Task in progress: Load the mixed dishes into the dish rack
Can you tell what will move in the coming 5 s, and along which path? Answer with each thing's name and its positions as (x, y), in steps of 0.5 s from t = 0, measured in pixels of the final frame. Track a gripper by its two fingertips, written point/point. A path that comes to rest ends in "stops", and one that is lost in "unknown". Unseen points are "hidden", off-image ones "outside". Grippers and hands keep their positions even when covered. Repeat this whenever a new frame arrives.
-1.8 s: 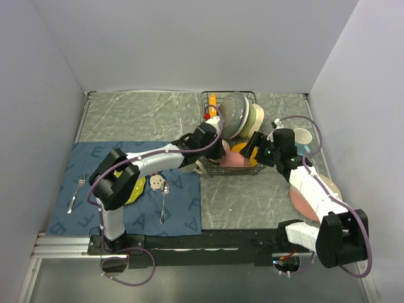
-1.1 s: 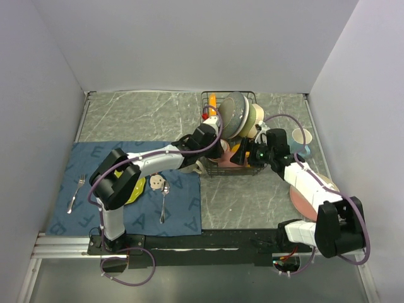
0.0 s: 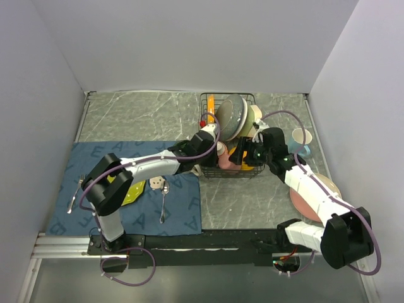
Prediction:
pink cup: (230, 161) (229, 162) (218, 162) (221, 163) (222, 162) (226, 159) (228, 153) (225, 151) (222, 149) (220, 144) (220, 142)
robot's left gripper: (218, 160)/(218, 160) (209, 151)/(222, 153) (204, 146)/(221, 148) (199, 142)/(218, 143) (191, 138)/(211, 139) (187, 139)/(207, 139) (196, 142)/(213, 146) (212, 140)/(220, 153) (215, 145)/(218, 160) (213, 146)/(216, 157) (206, 130)/(217, 136)
robot's right gripper: (230, 158)/(243, 159) (233, 156)/(247, 157) (234, 156)/(248, 157) (229, 157)/(243, 158) (222, 158)/(229, 159) (227, 155)/(227, 155) (231, 147)/(231, 147) (233, 146)/(233, 146) (232, 150)/(232, 150) (230, 150)/(230, 149) (233, 145)/(247, 144)

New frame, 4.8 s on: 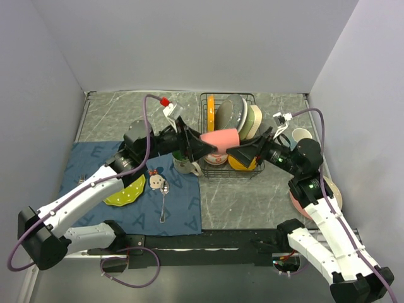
pink cup: (220, 140) (221, 146) (222, 152) (222, 156) (223, 159) (223, 162) (224, 164) (225, 165) hidden hidden hidden
robot's left gripper: (209, 139)/(216, 147) (208, 136)/(222, 141) (209, 148)/(225, 154) (212, 151)/(227, 158) (214, 150)/(228, 157) (217, 150)/(231, 157) (220, 155)/(234, 163) (220, 156)/(235, 163) (218, 155)/(233, 162) (219, 157)/(234, 163) (220, 159)/(236, 165)
robot's right gripper: (228, 148)/(236, 142) (246, 144)/(264, 149) (246, 149)/(249, 150) (234, 146)/(234, 146) (229, 150)/(229, 150) (233, 155)/(233, 155) (247, 147)/(249, 148) (251, 149)/(259, 153) (252, 151)/(260, 155) stops

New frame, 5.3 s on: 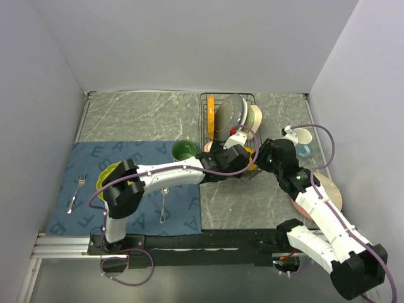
robot's left gripper: (217, 158)/(237, 166) (216, 157)/(236, 166) (213, 158)/(233, 165) (207, 157)/(228, 163) (204, 154)/(226, 160) (202, 150)/(224, 154) (202, 151)/(224, 155) (207, 155)/(227, 159) (212, 160)/(229, 162) (214, 161)/(228, 163) (212, 157)/(226, 160)
robot's right gripper: (253, 154)/(260, 158) (253, 154)/(260, 158) (253, 154)/(261, 158) (253, 154)/(261, 158) (249, 158)/(254, 160) (236, 163)/(236, 163) (236, 158)/(236, 158) (236, 158)/(236, 158) (236, 158)/(236, 158) (238, 159)/(238, 159) (242, 156)/(242, 156)

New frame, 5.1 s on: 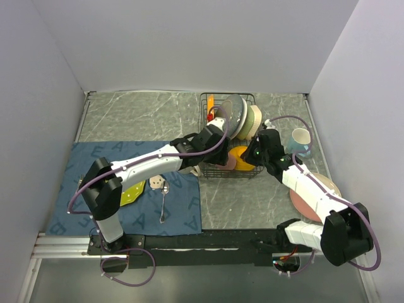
pink cup: (224, 161) (217, 158) (215, 156) (215, 155) (215, 156) (215, 157) (214, 159) (213, 159) stops
robot's left gripper: (212, 155)/(226, 158) (200, 153)/(215, 157) (200, 151)/(215, 156) (200, 153)/(214, 158) (201, 154)/(215, 161) (202, 153)/(216, 160) (201, 154)/(216, 161) (197, 152)/(216, 160) (194, 149)/(215, 156) (187, 138)/(211, 142) (178, 142)/(202, 145)
robot's right gripper: (242, 156)/(242, 156) (241, 156)/(241, 156) (241, 156)/(241, 156) (238, 158)/(238, 158) (225, 149)/(225, 149) (214, 150)/(214, 150) (213, 150)/(213, 150) (215, 150)/(215, 150) (214, 152)/(214, 152) (223, 148)/(223, 148) (228, 143)/(248, 147)

